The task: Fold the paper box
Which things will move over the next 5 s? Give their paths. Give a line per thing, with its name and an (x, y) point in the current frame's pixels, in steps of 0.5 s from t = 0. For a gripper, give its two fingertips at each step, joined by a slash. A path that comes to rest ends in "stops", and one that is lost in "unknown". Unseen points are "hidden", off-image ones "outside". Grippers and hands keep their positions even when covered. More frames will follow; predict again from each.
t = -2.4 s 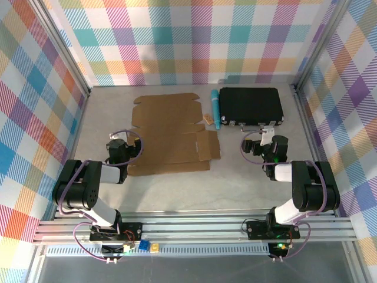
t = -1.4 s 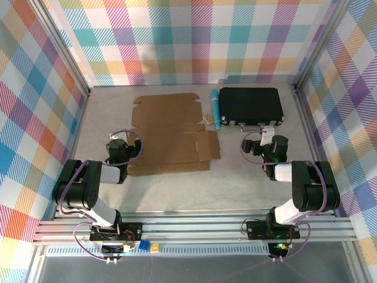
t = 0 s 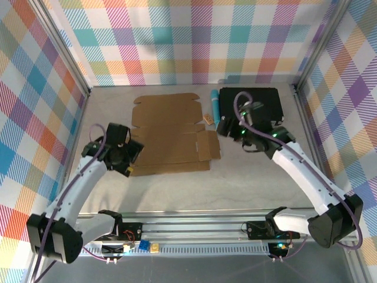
brown cardboard box blank: (168, 136) (168, 136) (168, 136) (168, 136) (171, 131) (171, 126) (171, 120) (166, 118) (165, 116) (171, 112) (175, 108)
robot's left gripper: (131, 168)/(140, 151) (146, 175)/(151, 159) (152, 181)/(156, 163) (154, 179)/(157, 166) (155, 165)/(156, 158) (155, 159)/(155, 155) (151, 144)/(151, 144) (144, 125)/(144, 125) (142, 123)/(142, 123) (146, 109)/(146, 109) (150, 103)/(150, 103)
robot's right gripper: (221, 128)/(235, 133) (204, 153)/(216, 158) (200, 157)/(210, 163) (186, 149)/(191, 153) (189, 157)/(195, 160) (189, 156)/(194, 159) (189, 140)/(199, 142) (176, 137)/(185, 123) (163, 133)/(170, 117) (177, 114)/(186, 120) (173, 104)/(176, 114)

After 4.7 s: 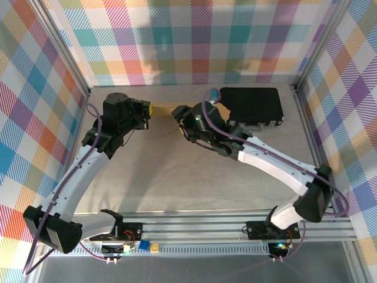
brown cardboard box blank: (174, 110) (176, 107) (177, 105) (178, 105) (179, 104) (179, 102) (179, 102) (183, 115) (187, 129) (183, 133) (183, 134)
robot's left gripper: (151, 105)/(151, 105) (150, 101)/(150, 101) (151, 100)/(151, 100) (154, 100)/(154, 100) (155, 100)/(155, 100) (155, 100)/(155, 100) (154, 103)/(153, 88) (112, 95)/(117, 77) (107, 104)/(113, 90) (112, 129)/(117, 123) (129, 151)/(135, 145)
robot's right gripper: (173, 113)/(179, 123) (172, 99)/(174, 110) (174, 97)/(175, 107) (178, 95)/(179, 106) (176, 93)/(177, 99) (176, 90)/(176, 95) (179, 89)/(179, 89) (193, 74)/(193, 74) (211, 74)/(211, 74) (182, 95)/(182, 95) (182, 98)/(182, 98)

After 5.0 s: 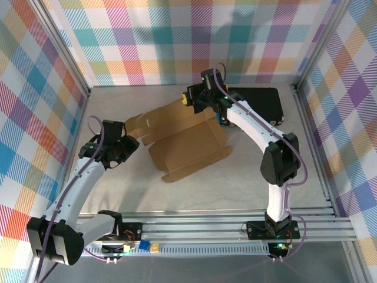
brown cardboard box blank: (183, 134) (179, 148) (178, 148) (178, 148) (178, 148) (180, 147) (179, 142) (176, 138) stops
robot's left gripper: (129, 151)/(135, 145) (121, 133)/(126, 121) (134, 128)/(137, 116) (143, 124)/(144, 117) (141, 126)/(144, 117) (128, 153)/(135, 145) (137, 153)/(146, 146) (140, 151)/(150, 147) (146, 146)/(150, 144) (150, 146)/(152, 146) (154, 149)/(159, 148)
robot's right gripper: (182, 98)/(182, 98) (176, 109)/(176, 109) (176, 108)/(176, 108) (176, 107)/(176, 107) (176, 109)/(176, 109) (178, 104)/(178, 104) (181, 103)/(181, 103) (181, 99)/(181, 99) (182, 101)/(182, 101) stops

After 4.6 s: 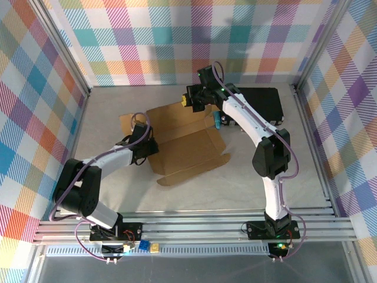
brown cardboard box blank: (178, 138) (179, 138) (179, 141) (180, 146) (182, 150) (187, 154) (191, 159) (194, 162) (194, 158) (196, 158) (200, 159)
robot's left gripper: (151, 147)/(154, 146) (154, 148)/(159, 147) (156, 147)/(166, 145) (148, 140)/(162, 136) (118, 128)/(130, 117) (116, 138)/(127, 125) (117, 133)/(126, 118) (118, 133)/(127, 118) (125, 139)/(134, 125) (125, 133)/(133, 119) (130, 135)/(138, 121)
robot's right gripper: (183, 102)/(183, 102) (183, 102)/(183, 102) (183, 103)/(183, 103) (179, 106)/(179, 106) (180, 114)/(180, 114) (190, 119)/(190, 119) (190, 122)/(190, 122) (199, 123)/(199, 123) (196, 119)/(196, 120) (197, 115)/(197, 115) (200, 118)/(200, 118)

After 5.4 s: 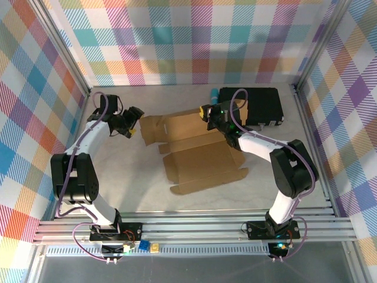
robot's left gripper: (135, 129)/(142, 116) (135, 126)/(142, 112) (133, 120)/(138, 107) (143, 125)/(147, 112) (149, 130)/(154, 119) (155, 131)/(161, 123) (161, 136)/(169, 132) (164, 138)/(173, 137) (167, 141)/(173, 141) (160, 139)/(165, 140) (149, 140)/(159, 141)

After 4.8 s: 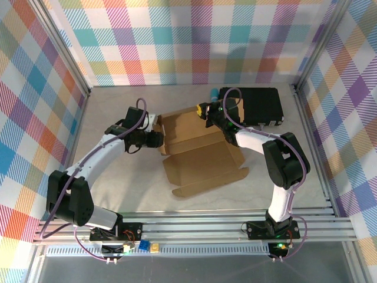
brown cardboard box blank: (200, 147) (200, 147) (201, 147) (200, 147) (184, 149) (174, 134) (173, 133) (174, 134) stops
robot's left gripper: (153, 140)/(161, 141) (152, 137)/(163, 139) (160, 134)/(170, 137) (155, 138)/(167, 140) (138, 139)/(152, 140) (129, 140)/(143, 139) (125, 138)/(140, 136) (113, 139)/(121, 136) (107, 142)/(113, 138) (115, 145)/(122, 142) (124, 141)/(132, 139)
robot's right gripper: (198, 106)/(198, 106) (197, 106)/(197, 106) (197, 106)/(197, 106) (195, 107)/(195, 107) (178, 110)/(178, 110) (167, 99)/(167, 99) (168, 104)/(168, 104) stops

